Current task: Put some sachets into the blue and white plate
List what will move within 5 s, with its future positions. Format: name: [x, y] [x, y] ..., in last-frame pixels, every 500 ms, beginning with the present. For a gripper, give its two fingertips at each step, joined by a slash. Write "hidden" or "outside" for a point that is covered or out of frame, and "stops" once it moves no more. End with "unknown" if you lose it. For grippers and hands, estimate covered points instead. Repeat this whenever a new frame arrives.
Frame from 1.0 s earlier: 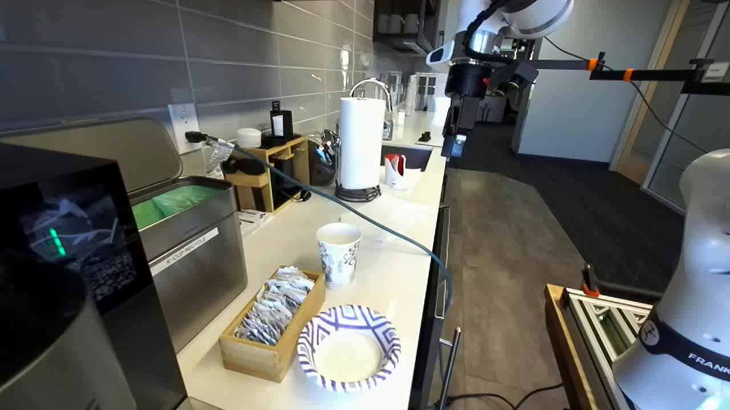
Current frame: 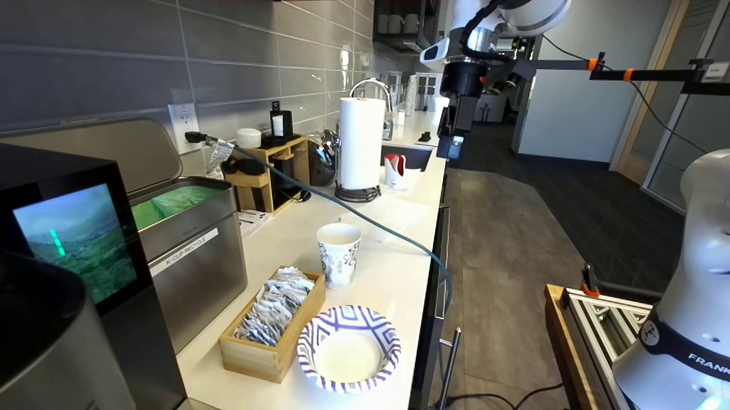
gripper: [442, 158]/[453, 160] [395, 168]/[409, 176] [369, 171]/[374, 180] [350, 199]/[330, 213] [331, 226]/[305, 254] [317, 240]/[282, 268] [312, 246]/[279, 275] [312, 246]/[282, 275] [309, 263]/[292, 285] [302, 277]/[299, 281] [300, 273]/[299, 275]

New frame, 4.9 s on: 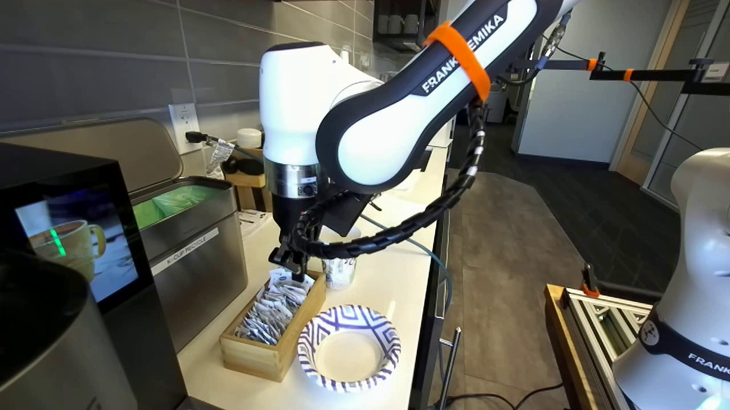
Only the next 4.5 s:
bunch of white sachets: [291, 282] [293, 264] [297, 264] [297, 262] [297, 259] [302, 259] [327, 269] [348, 284] [359, 299] [358, 309]
gripper: [300, 276]/[300, 277] [300, 255]/[299, 256] [306, 255]/[305, 256] [299, 265]/[298, 266] [295, 254]/[294, 254] [311, 248]/[310, 249] [340, 256]/[339, 257] [357, 274]/[356, 275] [368, 290]/[368, 291] [369, 297]/[368, 299]

